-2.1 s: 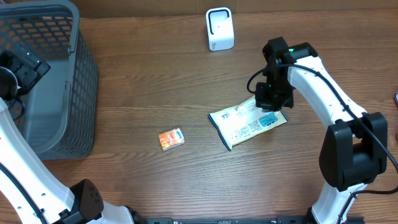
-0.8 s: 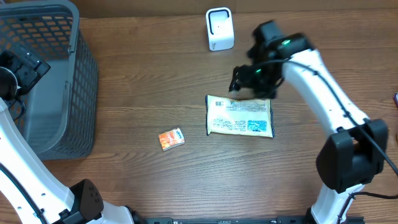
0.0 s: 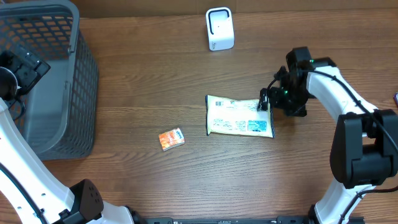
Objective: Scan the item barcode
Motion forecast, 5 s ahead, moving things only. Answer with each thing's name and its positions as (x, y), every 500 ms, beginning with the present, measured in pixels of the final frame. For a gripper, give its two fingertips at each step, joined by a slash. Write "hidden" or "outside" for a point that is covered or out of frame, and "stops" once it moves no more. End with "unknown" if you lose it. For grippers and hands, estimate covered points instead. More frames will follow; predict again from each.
pale yellow snack bag: (239, 116) (238, 116) (254, 106) (273, 97) (270, 101) (241, 111) (223, 118) stops
robot's right gripper: (258, 111)/(284, 114) (258, 117)/(264, 118) (274, 102)/(274, 102) (313, 84)/(313, 84) (284, 80)/(284, 80) (206, 99)/(221, 97) (223, 87)/(253, 89) (236, 102)/(263, 94) (221, 123)/(228, 95) (224, 131)/(225, 105) (224, 131)/(225, 108)

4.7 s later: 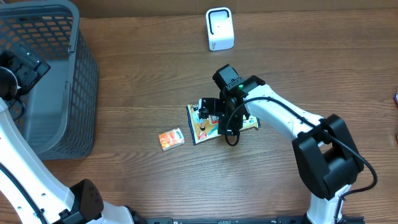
pale yellow snack bag: (223, 118) (222, 116) (223, 110) (223, 110) (223, 109) (224, 104) (223, 78) (222, 39) (222, 17) (227, 19) (328, 36)
robot's right gripper: (224, 133)/(225, 108) (225, 125)/(226, 113) (220, 114)/(226, 109) (217, 114)/(226, 89) (223, 122)/(228, 99) (223, 107)/(224, 107) (216, 65)/(217, 65) (225, 0)/(225, 0) (225, 13)/(225, 13) (234, 14)/(234, 14) (338, 12)/(338, 12)

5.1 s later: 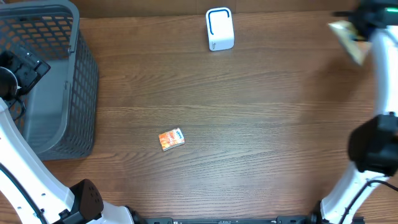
robot's right gripper: (372, 26)/(372, 26) outside outside (359, 34)/(376, 61) (211, 90)/(235, 81) (173, 126)/(199, 127) (169, 129)/(187, 140) (171, 140)/(185, 152) (184, 137)/(195, 147) (177, 134)/(189, 144) (178, 138)/(187, 145)

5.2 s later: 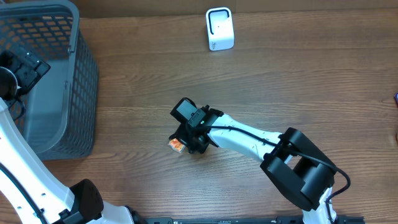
small orange tissue pack: (181, 141) (207, 121) (221, 100) (225, 90) (225, 83) (227, 82) (239, 84) hidden (228, 6) (225, 9) hidden
robot's right gripper: (186, 142)/(189, 144) (213, 121)/(213, 121) (227, 98)/(227, 98) (229, 93)/(229, 93) (228, 83)/(228, 83) (228, 82)/(228, 82) (254, 73)/(254, 73) (248, 5)/(248, 5) (229, 9)/(229, 9) (229, 6)/(229, 6) outside

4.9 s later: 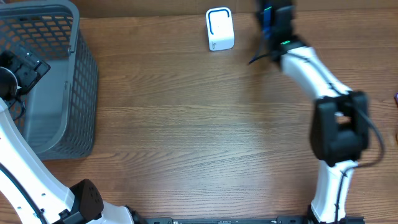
robot's right gripper: outside (371, 58)/(371, 58) (395, 89)/outside (387, 77)/outside (383, 70)/outside (352, 104)/(380, 128) (349, 103)/(376, 127) (335, 87)/(366, 101) (287, 128)/(322, 118) (293, 136)/(330, 126) (286, 130)/(320, 121)

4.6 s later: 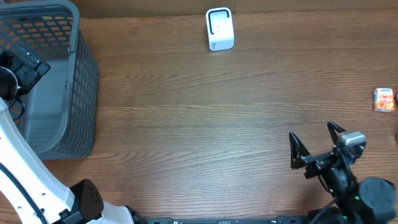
robot's left gripper: (9, 100)/(38, 66) (9, 100)/(38, 67) (9, 100)/(38, 66) (9, 100)/(38, 66) (9, 100)/(38, 67) (9, 100)/(38, 66) (9, 100)/(38, 67) (7, 100)/(38, 67) (19, 80)/(66, 60) (116, 112)/(153, 127) (124, 125)/(159, 141)
robot's right gripper: (291, 133)/(327, 123) (287, 129)/(321, 120) (290, 126)/(324, 119) (290, 128)/(323, 124) (295, 126)/(329, 124) stops

